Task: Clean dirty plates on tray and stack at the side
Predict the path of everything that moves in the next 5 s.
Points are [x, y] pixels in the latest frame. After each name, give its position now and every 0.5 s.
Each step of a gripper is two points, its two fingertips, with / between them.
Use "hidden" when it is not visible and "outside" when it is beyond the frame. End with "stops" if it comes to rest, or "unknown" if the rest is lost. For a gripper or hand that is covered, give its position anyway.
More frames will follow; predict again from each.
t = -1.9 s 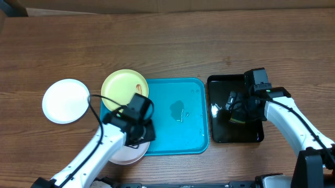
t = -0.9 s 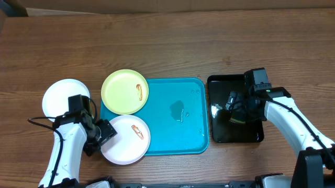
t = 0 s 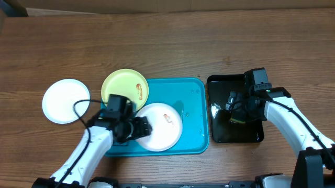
pale pink plate: [158, 127] [175, 122] [175, 122] [174, 123] [167, 123] [161, 124] [158, 124] [161, 120] [164, 118] stops
robot's left gripper: [135, 134]/[152, 129] [145, 129]/[163, 126] [145, 123]/[162, 120] [149, 128]/[151, 128] [136, 129]/[139, 128] [134, 127]/[137, 126] [134, 126]/[138, 125] [138, 126]/[139, 125] [141, 124]/[142, 124] stops
robot's right gripper: [230, 108]/[255, 114] [230, 108]/[255, 114] [230, 108]/[255, 114] [230, 108]/[255, 114] [230, 108]/[255, 114] [230, 108]/[255, 114] [230, 108]/[255, 114] [230, 108]/[255, 114] [224, 112]/[248, 118] [230, 114]/[250, 119] [231, 114]/[250, 117]

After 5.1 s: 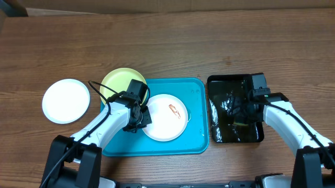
green and yellow sponge: [241, 120] [240, 121] [239, 113] [240, 116] [213, 103] [178, 103] [175, 109] stops
robot's right gripper: [231, 112]/[250, 115] [241, 116]/[241, 116] [241, 107]/[241, 107] [239, 111]/[239, 111] [223, 104]/[223, 104] [180, 105]/[180, 104] [178, 106]/[178, 106] [177, 108]/[179, 104] [178, 107]/[182, 103] [181, 108]/[181, 108] [179, 114]/[179, 114]

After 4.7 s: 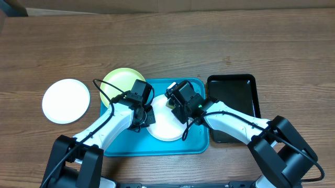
pale pink plate: [168, 118] [168, 118] [168, 118] [168, 118] [168, 118] [168, 118] [168, 118] [167, 118] [166, 118] [165, 113] [164, 107]
green and yellow sponge: [175, 107] [175, 106] [176, 106] [177, 110] [175, 113] [170, 113] [169, 115] [190, 112] [223, 104] [235, 107] [235, 112]
robot's left gripper: [146, 122]/[146, 122] [146, 122]/[146, 122] [145, 122]/[146, 122] [145, 122]/[146, 122] [145, 122]/[146, 122] [145, 122]/[146, 122] [145, 122]/[146, 122] [145, 122]/[146, 122] [145, 122]/[145, 122] [143, 110]/[143, 110] [142, 105]/[142, 105]
robot's right gripper: [181, 109]/[181, 109] [176, 115]/[176, 115] [174, 103]/[174, 103] [182, 113]/[182, 113] [174, 117]/[174, 117] [172, 109]/[172, 109] [169, 119]/[169, 119] [185, 100]/[185, 100] [232, 98]/[232, 98] [232, 105]/[247, 110] [228, 106]/[251, 113]

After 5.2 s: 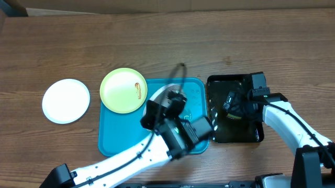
pale pink plate: [165, 106] [167, 103] [173, 102] [156, 100] [98, 97] [40, 94] [47, 97] [60, 99] [66, 100] stops
robot's left gripper: [148, 102]/[148, 102] [157, 98]/[157, 98] [158, 101]/[158, 101] [151, 91]/[151, 91] [93, 82]/[93, 82] [26, 116]/[26, 116] [28, 121]/[28, 121] [36, 124]/[44, 105] [73, 99]/[88, 87] [94, 98]/[106, 93] [101, 98]/[112, 94]

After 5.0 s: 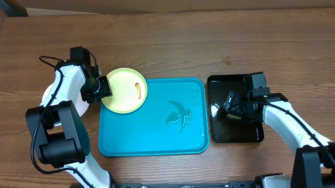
yellow plate: [124, 90] [134, 92] [145, 95] [156, 102] [165, 107] [165, 107] [162, 109] [157, 111] [159, 111] [161, 111] [162, 110]
robot's left gripper: [101, 98]/[112, 94] [108, 98]/[116, 95] [131, 110]/[137, 109] [143, 121]/[151, 121] [139, 111]/[148, 110] [139, 112]/[145, 112] [138, 111]/[140, 111] [131, 110]/[137, 110] [136, 114]/[140, 114] [139, 112]/[141, 112] [141, 111]/[143, 111]
robot's right gripper: [228, 106]/[252, 113] [228, 106]/[251, 113] [228, 106]/[252, 113] [228, 106]/[251, 113] [228, 106]/[251, 113] [228, 106]/[252, 113] [228, 106]/[251, 113] [228, 106]/[251, 113] [228, 106]/[251, 113] [224, 115]/[246, 123] [237, 116]/[238, 116]

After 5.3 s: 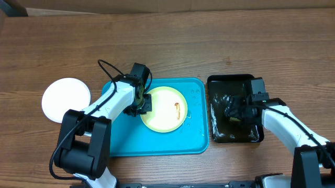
green and yellow sponge: [236, 112] [235, 111] [233, 107] [234, 108] [236, 111] [237, 109] [233, 105] [213, 104] [194, 103] [181, 102] [179, 100]
robot's right gripper: [228, 112]/[245, 117] [234, 107]/[242, 109] [235, 102]/[237, 103] [237, 109]/[237, 109] [239, 109]/[239, 109] [238, 107]/[238, 107] [238, 106]/[239, 106] [238, 104]/[239, 104] [195, 97]/[195, 97] [183, 98]/[184, 98] [180, 101]/[182, 98]

